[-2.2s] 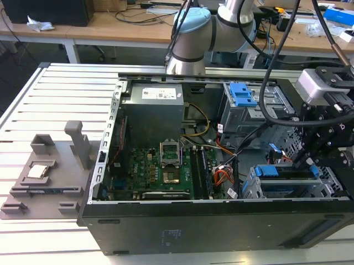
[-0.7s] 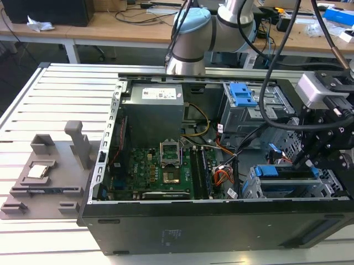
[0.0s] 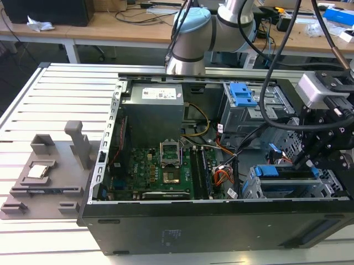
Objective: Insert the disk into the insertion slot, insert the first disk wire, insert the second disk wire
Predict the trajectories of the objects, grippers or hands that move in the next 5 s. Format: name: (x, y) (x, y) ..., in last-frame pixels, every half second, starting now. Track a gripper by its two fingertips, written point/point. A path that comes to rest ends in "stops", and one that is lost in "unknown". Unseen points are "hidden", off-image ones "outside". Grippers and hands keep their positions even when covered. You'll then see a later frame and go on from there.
gripper: (301, 161)/(303, 165) (301, 162)/(303, 165) (301, 162)/(303, 166) (303, 156)/(307, 163) (306, 151)/(311, 158) (310, 151)/(310, 151) (307, 151)/(307, 151) (305, 151)/(306, 151) (303, 151)/(303, 151) (300, 151)/(301, 151) (300, 150)/(300, 151)

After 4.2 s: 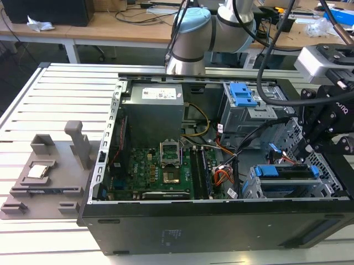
gripper: (301, 151)/(302, 151) (300, 151)/(300, 151) (300, 150)/(300, 151) (300, 150)/(300, 151) (300, 150)/(300, 151) (299, 150)/(300, 151) (296, 146)/(302, 155) (291, 146)/(297, 155) (285, 146)/(291, 155) (281, 146)/(286, 156) (276, 145)/(281, 155)

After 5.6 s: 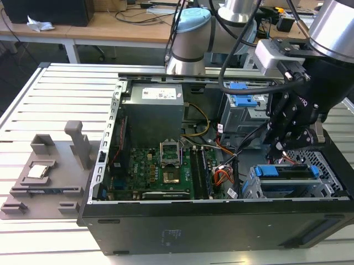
gripper: (271, 141)/(275, 151) (272, 142)/(277, 151) (275, 143)/(280, 152) (275, 148)/(279, 157) (277, 155)/(282, 164) (277, 157)/(283, 165) (278, 158)/(284, 167) (278, 159)/(283, 166) (280, 161)/(281, 164) (287, 161)/(288, 163) (287, 159)/(289, 161)

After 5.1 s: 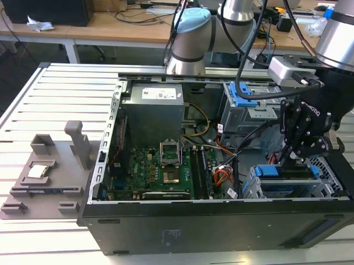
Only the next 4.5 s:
gripper: (288, 159)/(289, 161) (289, 159)/(290, 161) (289, 160)/(290, 162) (290, 163)/(291, 165) (290, 164)/(291, 166) (288, 162)/(292, 168) (294, 154)/(298, 160) (292, 151)/(292, 151) (298, 161)/(298, 161) (300, 160)/(301, 161)

